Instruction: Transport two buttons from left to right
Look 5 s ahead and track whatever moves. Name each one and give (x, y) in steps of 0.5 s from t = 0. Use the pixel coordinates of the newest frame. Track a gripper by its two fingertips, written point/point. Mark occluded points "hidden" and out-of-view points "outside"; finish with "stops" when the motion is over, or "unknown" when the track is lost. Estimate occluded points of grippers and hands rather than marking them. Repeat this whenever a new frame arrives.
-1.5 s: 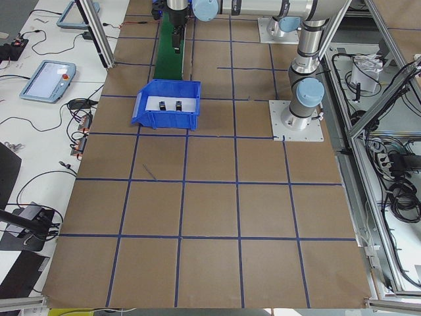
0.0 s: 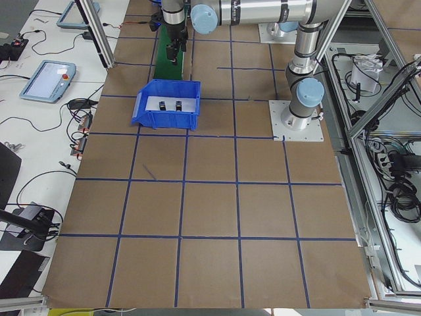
yellow push button: (179, 106) (179, 106) (179, 106) (178, 106) (175, 105) (172, 103) (163, 86) (163, 77) (164, 69) (168, 69) (170, 69)
robot's left gripper: (176, 65)/(184, 52) (167, 84)/(180, 73) (164, 103)/(178, 94) (171, 111)/(185, 102) (173, 112)/(184, 105) (169, 105)/(174, 101) (158, 89)/(161, 85) (160, 73)/(162, 69) (162, 71)/(163, 67) (167, 72)/(168, 68) (166, 72)/(170, 62)

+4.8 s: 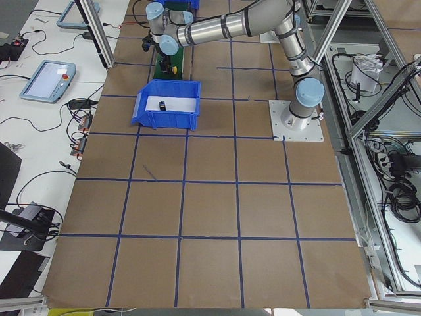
yellow push button: (170, 70) (170, 68) (170, 67) hidden hidden hidden hidden (170, 59) hidden hidden hidden
red push button: (162, 106) (162, 106) (162, 106) (162, 106) (162, 106) (162, 106) (162, 106) (161, 106) (159, 105) (158, 97) (161, 81)
robot's left gripper: (168, 74)/(170, 67) (166, 67)/(171, 56) (163, 68)/(174, 58) (156, 86)/(172, 79) (153, 100)/(170, 94) (154, 110)/(170, 104) (154, 114)/(170, 109) (153, 116)/(169, 111) (156, 113)/(164, 111) (155, 100)/(161, 98) (159, 84)/(163, 80)

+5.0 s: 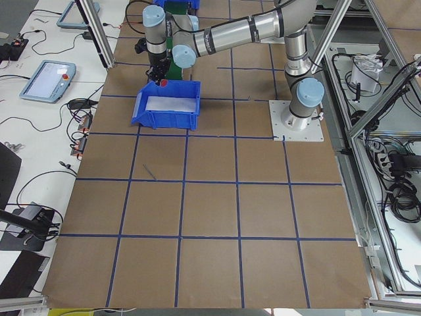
red push button: (160, 81) (163, 76) (166, 70) (168, 67) (168, 67) (168, 65) (168, 64) (169, 62) (169, 60) stops
robot's left gripper: (158, 85)/(163, 81) (164, 74)/(165, 69) (169, 72)/(169, 69) (170, 72)/(170, 64) (183, 55)/(184, 44) (199, 47)/(200, 36) (200, 51)/(201, 39) stops

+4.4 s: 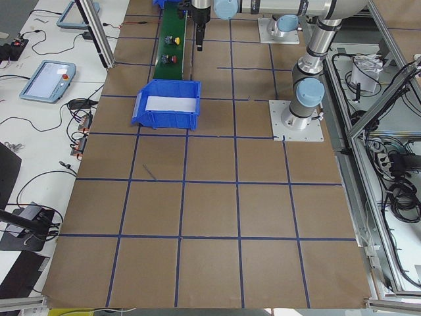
yellow push button: (172, 41) (172, 39) (172, 38) (173, 36) (173, 35) (173, 34) (173, 33) (173, 32) (173, 31) hidden hidden
red push button: (169, 59) (169, 58) (169, 56) (169, 55) (169, 54) (170, 52) (170, 51) (170, 50) (170, 48) stops
robot's right gripper: outside outside outside outside (178, 6)/outside (172, 18)/(174, 10) (169, 29)/(173, 20) (170, 36)/(173, 27) (170, 35)/(173, 29) (167, 25)/(168, 21) (164, 6)/(164, 3)

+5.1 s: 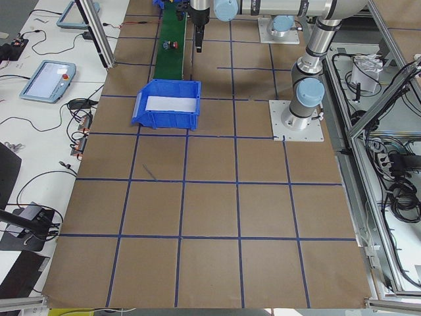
red push button: (170, 45) (171, 44) (171, 43) (171, 41) (171, 40) (171, 39) (171, 38) (172, 37) (172, 36) stops
robot's right gripper: (164, 1)/outside outside outside outside outside outside outside outside (169, 17)/(168, 10) (169, 30)/(169, 22) (170, 37)/(170, 28)

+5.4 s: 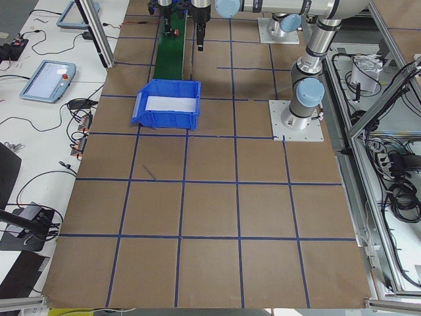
red push button: (172, 32) (170, 21) (168, 10) hidden hidden hidden hidden hidden hidden hidden hidden
robot's right gripper: (170, 36)/(170, 29) (168, 27)/(169, 23) (165, 11)/(165, 8) outside outside outside outside outside outside outside outside

